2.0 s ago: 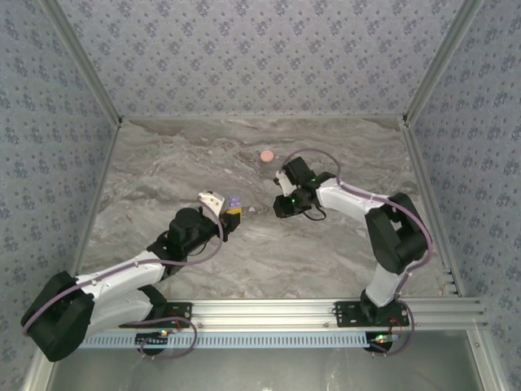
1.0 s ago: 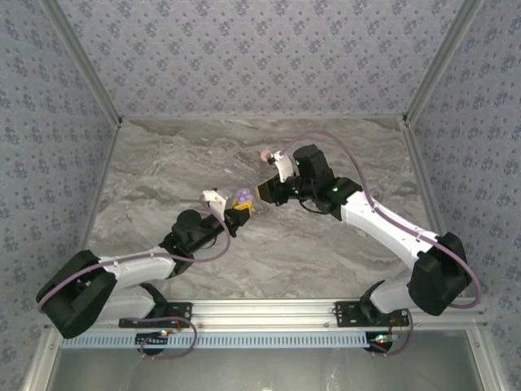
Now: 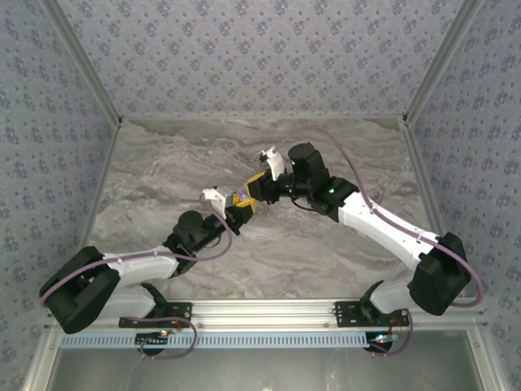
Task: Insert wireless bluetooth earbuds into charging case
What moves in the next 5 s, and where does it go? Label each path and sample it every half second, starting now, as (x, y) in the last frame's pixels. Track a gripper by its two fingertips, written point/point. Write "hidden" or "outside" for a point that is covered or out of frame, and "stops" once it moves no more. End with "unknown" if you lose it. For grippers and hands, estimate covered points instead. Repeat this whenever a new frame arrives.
robot's right gripper: (243, 182)/(247, 179) (242, 183)/(245, 180) (242, 183)/(245, 180) (241, 185)/(245, 181) (241, 186)/(246, 181) (240, 189)/(248, 183) (240, 191)/(250, 182) (243, 188)/(255, 179) (245, 182)/(256, 174) (246, 187)/(257, 179) (245, 188)/(256, 180)

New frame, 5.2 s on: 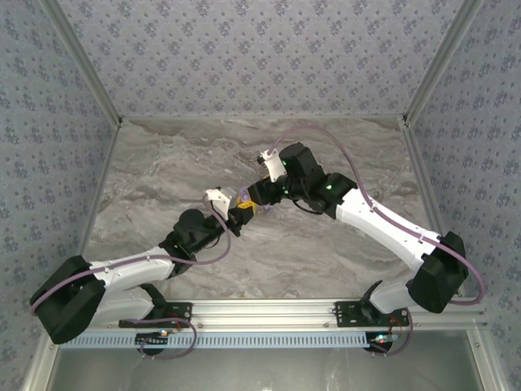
purple round charging case: (245, 196) (237, 196) (230, 195) (231, 197) stops
small purple earbud: (245, 198) (236, 198) (228, 197) (230, 199) stops
robot's left gripper: (251, 196)/(256, 200) (240, 196)/(245, 199) (231, 196)/(237, 199) (232, 198)/(238, 201) stops
robot's right gripper: (247, 185)/(257, 178) (272, 184)/(283, 180) (273, 187)/(275, 186) (268, 195)/(270, 194) (266, 201)/(268, 200) (263, 202)/(269, 198) (256, 199)/(266, 195) (255, 202)/(266, 199) stops

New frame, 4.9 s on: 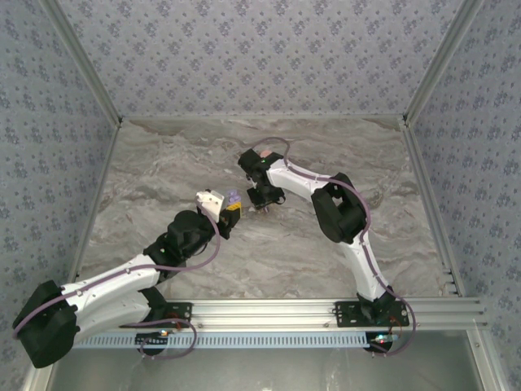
purple round charging case: (233, 198) (235, 199) (241, 200) (248, 201) (254, 200) (252, 195) stops
small purple earbud: (231, 200) (233, 201) (239, 202) (246, 203) (252, 201) (251, 197) stops
robot's left gripper: (235, 199)/(240, 203) (235, 200)/(241, 203) (244, 205)/(249, 208) (253, 205)/(258, 208) (258, 202)/(262, 205) (257, 197)/(261, 200) (257, 195)/(261, 199) stops
robot's right gripper: (258, 202)/(265, 199) (260, 202)/(263, 200) (266, 202)/(270, 201) (268, 183)/(271, 182) (258, 172)/(262, 170) (254, 178)/(257, 176) (251, 179)/(254, 177) (250, 179)/(254, 177) (248, 181)/(252, 178) (247, 185)/(254, 181) (248, 184)/(260, 176)

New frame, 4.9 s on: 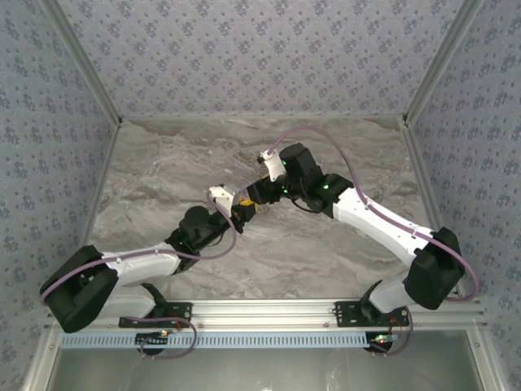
purple round charging case: (247, 195) (253, 195) (259, 201) (263, 204) (262, 197) (257, 183) (252, 177) hidden hidden (268, 182) (268, 182)
small purple earbud: (246, 196) (251, 198) (257, 203) (261, 206) hidden hidden hidden hidden hidden hidden hidden
small purple earbud: hidden (257, 196) (263, 201) (266, 204) hidden hidden hidden hidden hidden hidden hidden
robot's left gripper: (253, 194)/(258, 197) (256, 197)/(260, 202) (264, 206)/(267, 212) (268, 205)/(270, 210) (265, 198)/(268, 202) (257, 186)/(262, 189) (253, 186)/(258, 186) (265, 185)/(270, 184) (267, 182)/(275, 181) (250, 179)/(269, 179) (217, 167)/(238, 172)
robot's right gripper: (246, 185)/(257, 177) (270, 174)/(279, 171) (270, 187)/(272, 185) (265, 191)/(267, 189) (271, 188)/(274, 186) (296, 178)/(302, 177) (300, 181)/(306, 180) (300, 182)/(307, 181) (301, 183)/(308, 182) (308, 183)/(323, 181) (346, 185)/(364, 185)

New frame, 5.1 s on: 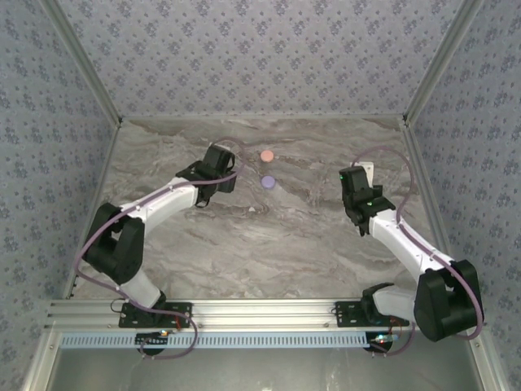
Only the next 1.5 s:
robot's left gripper: (208, 170)/(230, 175) (162, 178)/(189, 180) (145, 192)/(174, 190) (153, 187)/(180, 187)
robot's right gripper: (354, 185)/(372, 186) (370, 189)/(390, 193) (361, 188)/(383, 191) (354, 185)/(376, 186)

